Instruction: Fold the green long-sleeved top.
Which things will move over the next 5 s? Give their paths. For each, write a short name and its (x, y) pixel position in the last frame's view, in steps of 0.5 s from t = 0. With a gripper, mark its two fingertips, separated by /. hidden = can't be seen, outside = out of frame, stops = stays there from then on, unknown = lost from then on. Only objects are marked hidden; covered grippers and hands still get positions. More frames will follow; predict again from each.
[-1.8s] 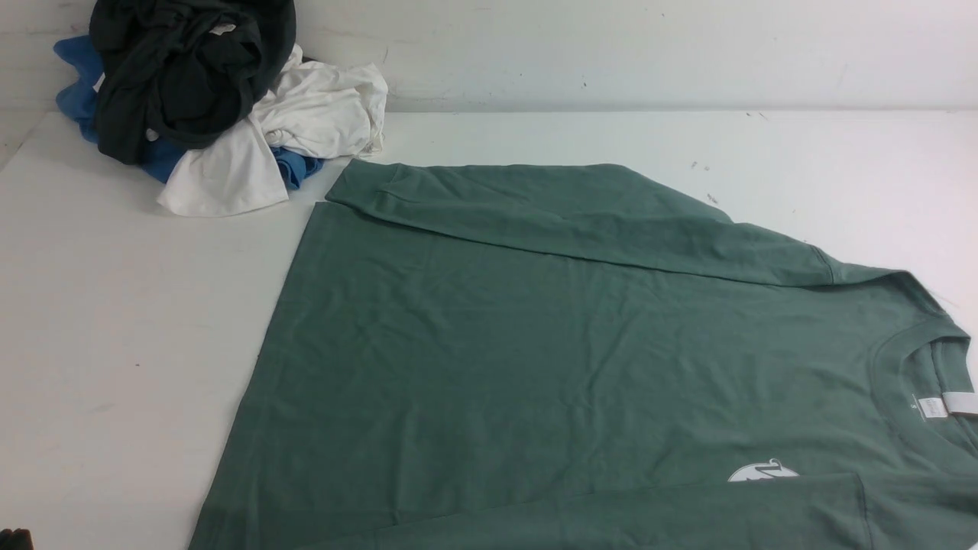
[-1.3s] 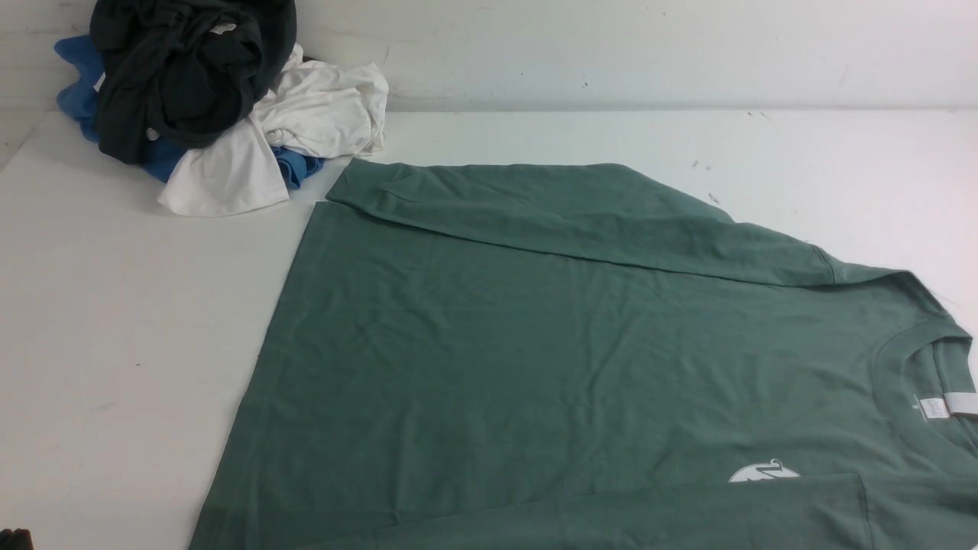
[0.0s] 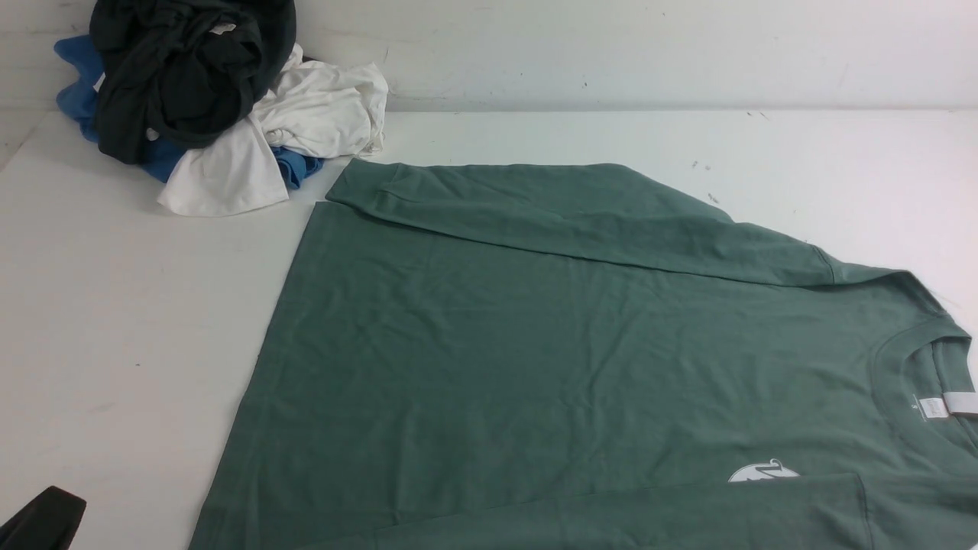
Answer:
robot's left gripper: (69, 507)/(69, 507) (67, 474)/(67, 474) outside outside outside outside outside outside outside (143, 486)/(146, 486) (249, 289)/(252, 290)
robot's right gripper: outside outside outside (900, 498)/(900, 498) (892, 475)/(892, 475) (891, 466)/(891, 466) (891, 461)/(891, 461) (891, 463)/(891, 463) (891, 462)/(891, 462) (892, 459)/(892, 459) (899, 459)/(913, 455)

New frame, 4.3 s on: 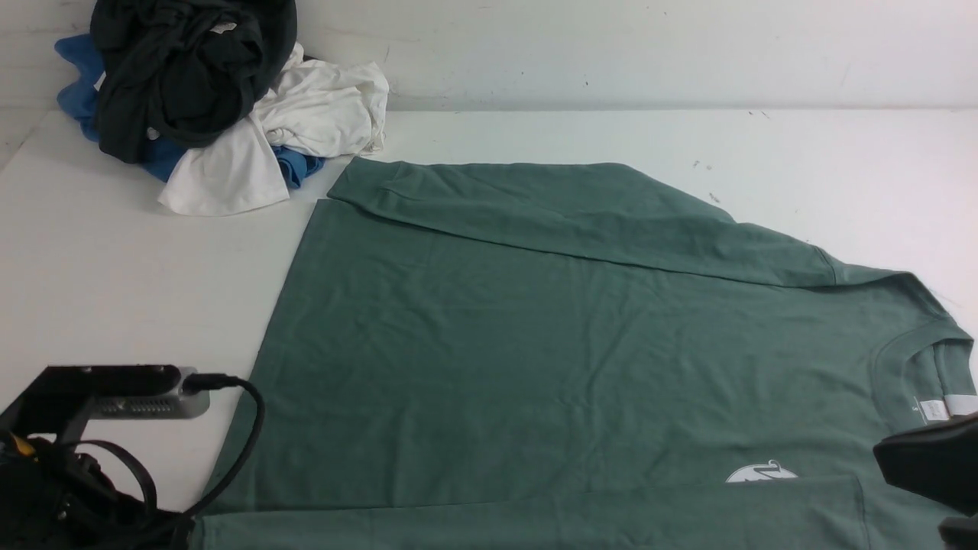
robot's left gripper: outside (202, 339)/(206, 339) (277, 238)/(280, 239) (255, 251)/(258, 252) (256, 254)/(259, 255) (286, 236)/(289, 238) (316, 246)/(319, 247) (313, 239)/(349, 250) (320, 177)/(359, 177) (352, 199)/(387, 195) (383, 199)/(414, 199)
robot's right gripper: (891, 458)/(891, 458) (890, 460)/(891, 460) (868, 468)/(908, 460) (832, 492)/(874, 485) (858, 484)/(862, 484) (935, 465)/(937, 464) (938, 464)/(941, 464) (915, 448)/(946, 443) (862, 267)/(907, 262) (831, 304)/(873, 297) (827, 312)/(867, 304)

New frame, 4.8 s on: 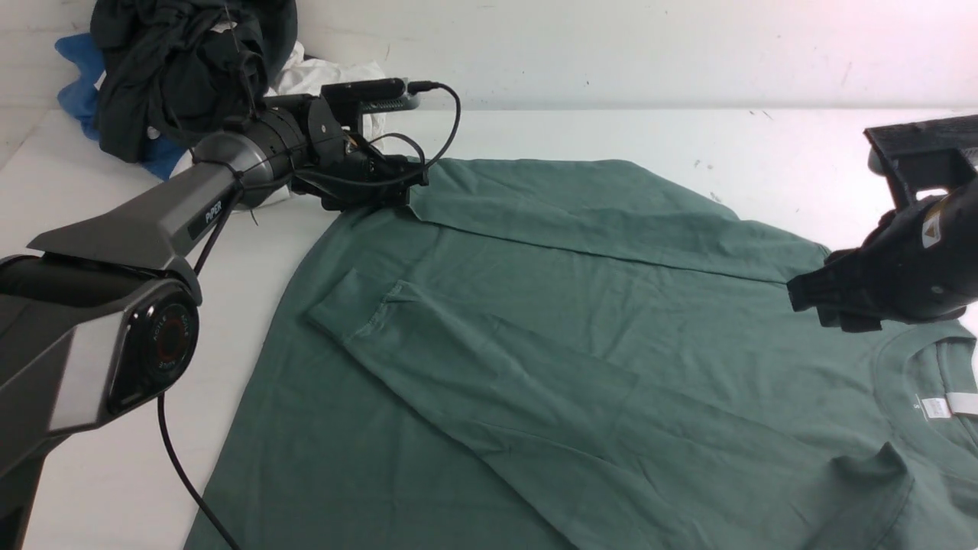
green long-sleeved top: (579, 383) (578, 383) (578, 383) (578, 383) (578, 383) (578, 383) (578, 383) (575, 380) (571, 389) (567, 397) (564, 403)
robot's left gripper: (382, 202)/(417, 199) (360, 176)/(398, 181) (388, 209)/(421, 209) (403, 208)/(410, 208) (405, 183)/(405, 183) (348, 161)/(382, 163) (363, 177)/(375, 177) (350, 108)/(352, 108) (304, 101)/(307, 102) (240, 287)/(243, 287) (222, 395)/(254, 403)
robot's right gripper: (827, 312)/(867, 305) (827, 312)/(867, 304) (827, 312)/(867, 304) (827, 312)/(867, 304) (827, 312)/(867, 304) (827, 312)/(867, 304) (827, 311)/(867, 304) (827, 312)/(867, 303) (896, 263)/(944, 256) (940, 336)/outside (931, 340)/(975, 325)

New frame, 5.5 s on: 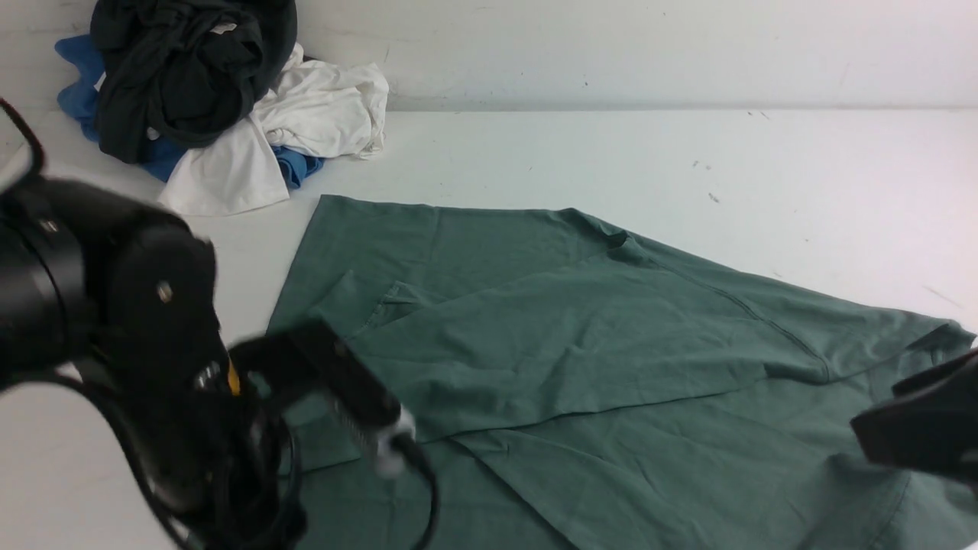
green long-sleeved top: (564, 403) (564, 403) (555, 406) (544, 411) (544, 411) (542, 400) (535, 348) (546, 322) (562, 326) stops
robot's left gripper: (239, 510)/outside outside outside outside outside outside (169, 270)/(170, 273) (242, 182)/(244, 184) (286, 228)/(287, 230) (297, 224)/(302, 230) (233, 185)/(275, 206)
robot's right gripper: (873, 428)/(908, 399) outside/(886, 535) outside/(901, 525) outside outside outside/(860, 546) (853, 362)/(854, 358) (803, 280)/(804, 278) (762, 288)/(763, 286) (748, 283)/(752, 278) (779, 244)/(808, 230)

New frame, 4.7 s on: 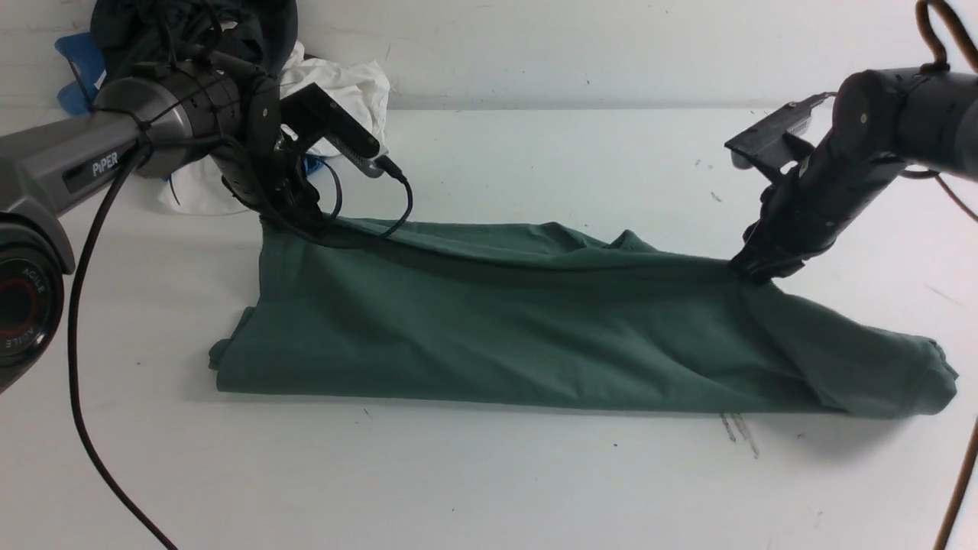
robot's left gripper: (282, 204)/(301, 222) (237, 199)/(271, 213) (369, 295)/(369, 295) (367, 322)/(367, 322) (357, 337)/(357, 337) (341, 332)/(341, 332) (342, 332)/(342, 332) (342, 334)/(342, 334) (339, 321)/(339, 321) (344, 277)/(344, 277) (343, 281)/(343, 281)
robot's right gripper: (750, 276)/(763, 266) (824, 202)/(860, 189) (887, 357)/(932, 351) (912, 417)/(970, 417) (932, 415)/(940, 415) (958, 400)/(968, 399) (933, 305)/outside (856, 353)/(861, 354) (894, 292)/(903, 292) (954, 354)/outside (900, 395)/(962, 413)

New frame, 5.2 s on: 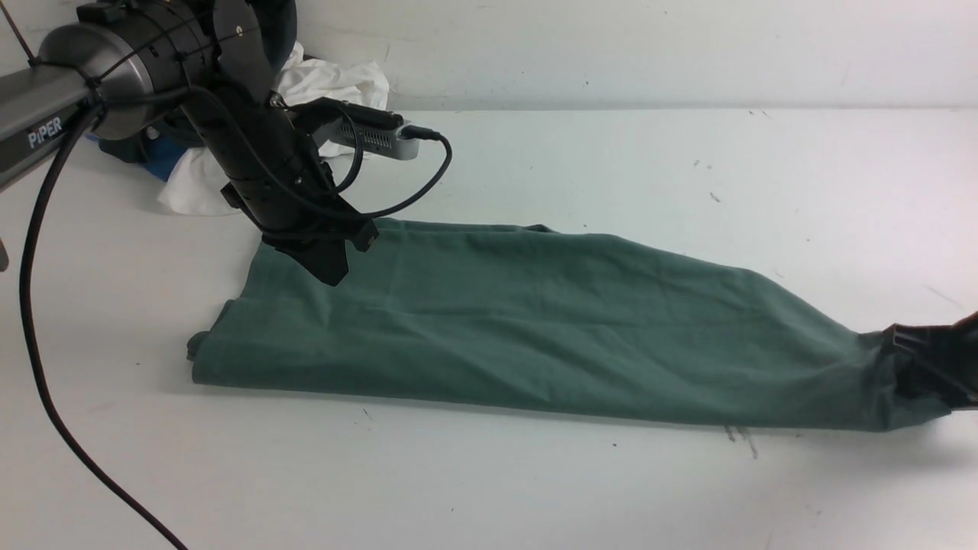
green long-sleeved top: (555, 328) (646, 341) (656, 347) (620, 344) (617, 345) (615, 344) (601, 337) (570, 324) stops
robot's left gripper: (342, 281)/(342, 281) (332, 231)/(332, 231) (326, 215)/(326, 215) (324, 219)/(324, 219) (401, 231)/(401, 231) (522, 350)/(522, 350) (488, 369)/(488, 369) (411, 211)/(411, 211) (181, 251)/(181, 251) (33, 521)/(33, 521) outside
robot's right gripper: (905, 394)/(940, 403) outside (819, 126)/(823, 125) (508, 256)/(513, 255) (564, 184)/(612, 158) (748, 339)/(748, 338) (685, 329)/(685, 329) (701, 186)/(701, 186) (924, 24)/(924, 24) outside outside

